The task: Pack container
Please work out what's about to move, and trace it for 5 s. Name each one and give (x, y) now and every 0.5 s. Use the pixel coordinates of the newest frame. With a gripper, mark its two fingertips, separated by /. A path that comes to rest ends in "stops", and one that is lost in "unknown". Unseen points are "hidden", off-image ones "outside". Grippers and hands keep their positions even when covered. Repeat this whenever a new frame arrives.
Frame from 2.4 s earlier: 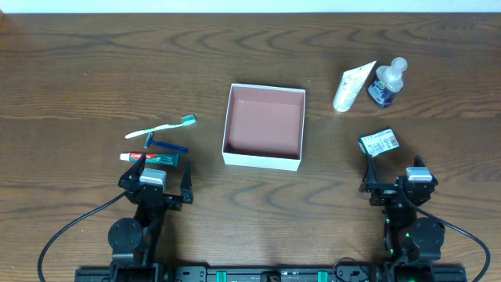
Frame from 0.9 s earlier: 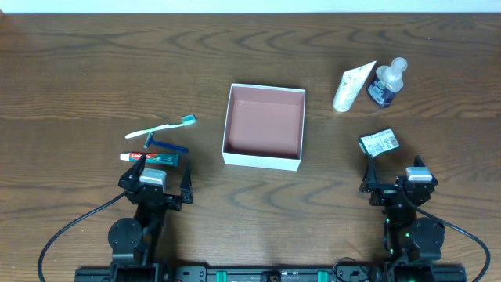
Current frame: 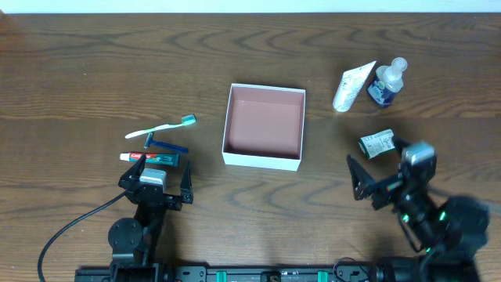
white lotion tube: (352, 85) (352, 85) (352, 85) (352, 85) (353, 85) (351, 83) (355, 79) (321, 76) (268, 75) (256, 80) (244, 85)
robot's right gripper: (348, 159)/(389, 141) (342, 85)/(377, 73) (348, 57)/(377, 67) (347, 61)/(380, 80) (344, 68)/(363, 80) (355, 72)/(355, 72) (357, 78)/(357, 78) (339, 56)/(339, 56) (269, 67)/(269, 67) (249, 70)/(249, 70) (245, 71)/(245, 71)

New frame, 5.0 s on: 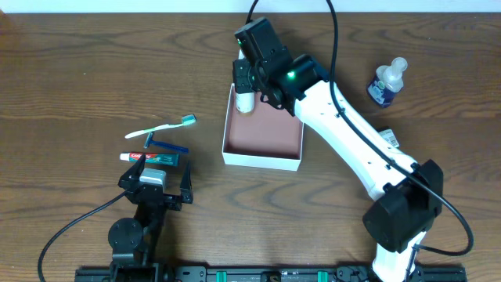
white lotion tube: (244, 85) (241, 88) (240, 91) stops
robot's right gripper: (245, 71)/(245, 71) (241, 71)/(242, 71) (226, 74)/(245, 72) (231, 85)/(244, 84) (233, 85)/(239, 85) (237, 86)/(240, 86) (225, 80)/(255, 86) (307, 39)/(353, 48) (392, 31)/(436, 44) (392, 47)/(429, 59) (382, 48)/(417, 61)

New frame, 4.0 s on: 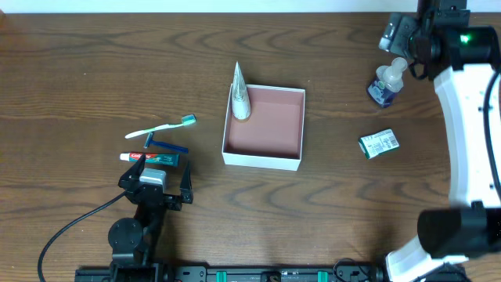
blue soap pump bottle: (387, 84) (387, 84) (387, 84) (387, 84) (384, 82) (375, 77) (364, 70) (352, 63) (310, 81) (289, 94) (287, 96)
robot's right gripper: (392, 31)/(436, 44) (392, 47)/(429, 59) (382, 48)/(417, 61) (379, 58)/(405, 69) (380, 59)/(404, 69) (387, 66)/(394, 69) (383, 65)/(389, 67) (364, 39)/(372, 39) (298, 55)/(307, 53) (278, 64)/(286, 62) (276, 67)/(284, 65)

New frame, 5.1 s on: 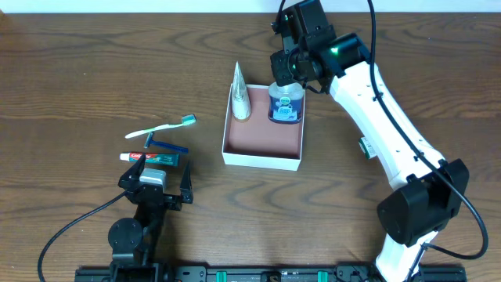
blue soap pump bottle: (287, 96) (289, 92) (291, 88) (278, 88) (268, 87) (267, 93) (273, 100) (275, 102) (275, 103) (275, 103) hidden
white box with pink interior: (265, 126) (269, 126) (274, 126) stops
robot's right gripper: (276, 68)/(284, 65) (281, 70)/(289, 67) (282, 64)/(290, 60) (270, 60)/(277, 57) (258, 63)/(265, 61) (256, 66)/(264, 63) (251, 70)/(266, 65) (251, 71)/(267, 65) (266, 70)/(276, 67) (271, 98)/(275, 97) (270, 118)/(273, 117)

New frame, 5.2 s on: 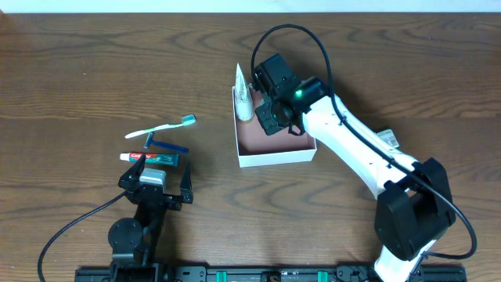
robot's right gripper: (270, 118)/(274, 117) (273, 112)/(277, 111) (272, 105)/(276, 103) (272, 99)/(276, 98) (270, 95)/(274, 95) (265, 96)/(271, 95) (270, 109)/(279, 108) (306, 130)/(326, 130) (379, 121)/(415, 143) (378, 126)/(406, 152) (368, 130)/(392, 153)

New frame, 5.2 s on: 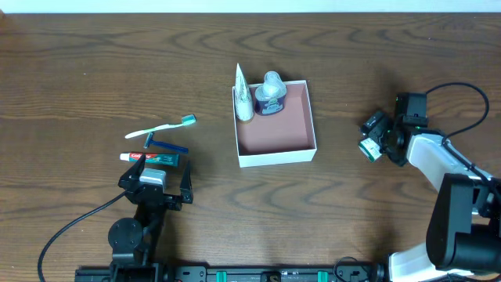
green and white soap packet: (377, 144) (370, 144) (345, 118) (329, 88) (329, 80) stops
robot's right gripper: (369, 127)/(392, 149) (371, 131)/(385, 143) (349, 118)/(365, 126) (318, 89)/(338, 92) (329, 73)/(360, 76) (328, 71)/(363, 75) (328, 66)/(362, 65) (325, 61)/(359, 56) (323, 77)/(353, 66) (317, 83)/(345, 73) (316, 83)/(343, 72)

